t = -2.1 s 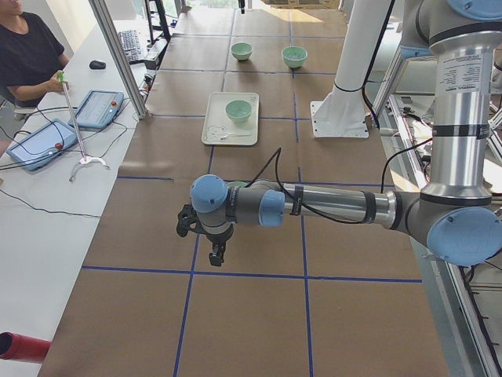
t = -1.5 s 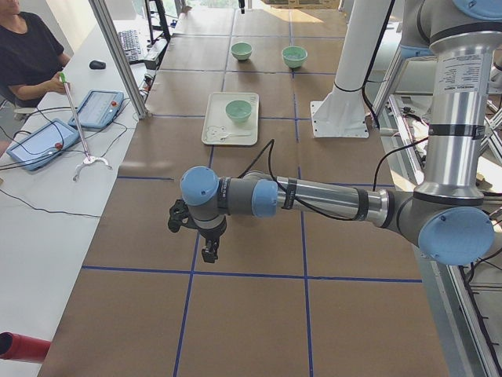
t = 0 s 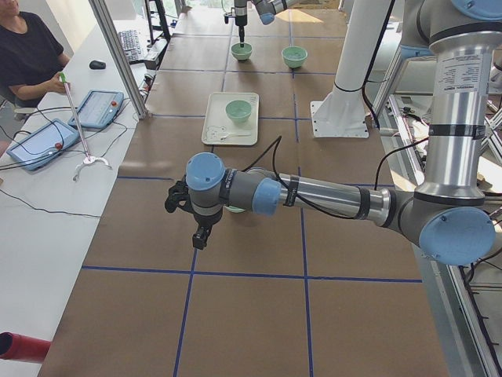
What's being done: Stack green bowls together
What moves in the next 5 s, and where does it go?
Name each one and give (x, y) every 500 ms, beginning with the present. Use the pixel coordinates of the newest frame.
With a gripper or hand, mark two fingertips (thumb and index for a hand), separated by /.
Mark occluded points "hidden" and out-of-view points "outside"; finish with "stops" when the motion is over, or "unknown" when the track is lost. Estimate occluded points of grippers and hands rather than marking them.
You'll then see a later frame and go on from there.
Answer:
green bowl: (242, 51) (242, 51) (242, 50) (242, 60) (243, 79) (244, 99) (241, 103) (239, 107) stops
left gripper: (198, 249)/(202, 245) (197, 248)/(201, 244) (197, 247)/(201, 243) (197, 245)/(201, 242) (197, 243)/(201, 239) (198, 240)/(202, 237) (198, 240)/(202, 236) (198, 240)/(202, 236) (207, 231)/(210, 226) (220, 218)/(222, 213) (231, 209)/(232, 204)
right gripper: (242, 47)/(242, 43) (241, 47)/(242, 44) (241, 47)/(242, 44) (242, 56)/(243, 54) (244, 76)/(245, 74) (247, 96)/(248, 93) (244, 100)/(245, 98) (243, 101)/(244, 98) (239, 89)/(243, 86) (235, 72)/(241, 68) (232, 58)/(239, 54)

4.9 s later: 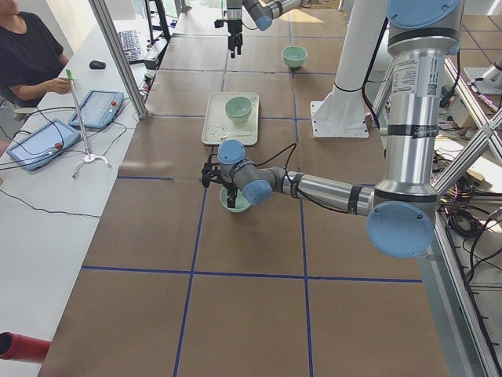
green bowl: (236, 198) (236, 198) (236, 197) (234, 179) (230, 152) (228, 127) (233, 115) (238, 104) stops
left gripper: (231, 208)/(232, 203) (232, 215)/(234, 208) (234, 220)/(235, 213) (232, 199)/(233, 194) (230, 171)/(231, 167) (231, 142)/(231, 139) (237, 127)/(238, 124) (243, 112)/(244, 110) (241, 115)/(242, 112) (239, 117)/(241, 113) (234, 129)/(235, 124)
right gripper: (232, 58)/(239, 54) (233, 58)/(239, 54) (233, 57)/(239, 53) (232, 56)/(239, 52) (232, 54)/(238, 50) (231, 51)/(238, 47) (232, 50)/(238, 46) (233, 49)/(238, 45) (233, 49)/(238, 45) (233, 49)/(238, 45) (232, 42)/(236, 39)
human hand on the left: (66, 79)/(71, 83) (82, 69)/(89, 73) (97, 60)/(106, 64) (98, 59)/(106, 63) (98, 59)/(107, 62) (98, 59)/(107, 62) (98, 59)/(107, 62) (98, 59)/(107, 62) (107, 47)/(117, 50) (117, 35)/(126, 37) (116, 36)/(125, 38)

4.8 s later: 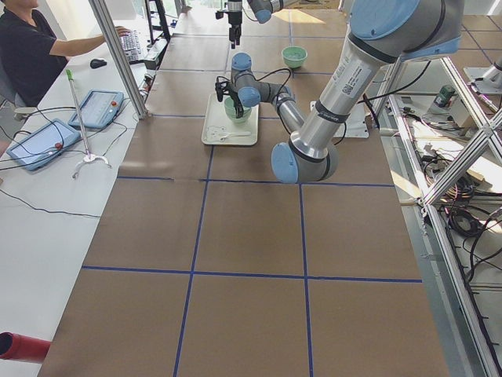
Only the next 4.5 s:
left gripper: (238, 119)/(240, 114) (228, 140)/(230, 136) (218, 163)/(220, 159) (203, 223)/(206, 219) (199, 253)/(202, 249) (200, 260)/(204, 256) (202, 260)/(206, 257) (203, 261)/(207, 257) (211, 267)/(214, 263) (217, 272)/(220, 267)
right gripper: (233, 49)/(238, 45) (230, 35)/(234, 32) (228, 21)/(229, 19) (231, 13)/(232, 11) (233, 11)/(233, 10) (233, 12)/(234, 11) stops
human hand on the left: (122, 29)/(131, 31) (110, 44)/(119, 47) (98, 59)/(107, 62) stops

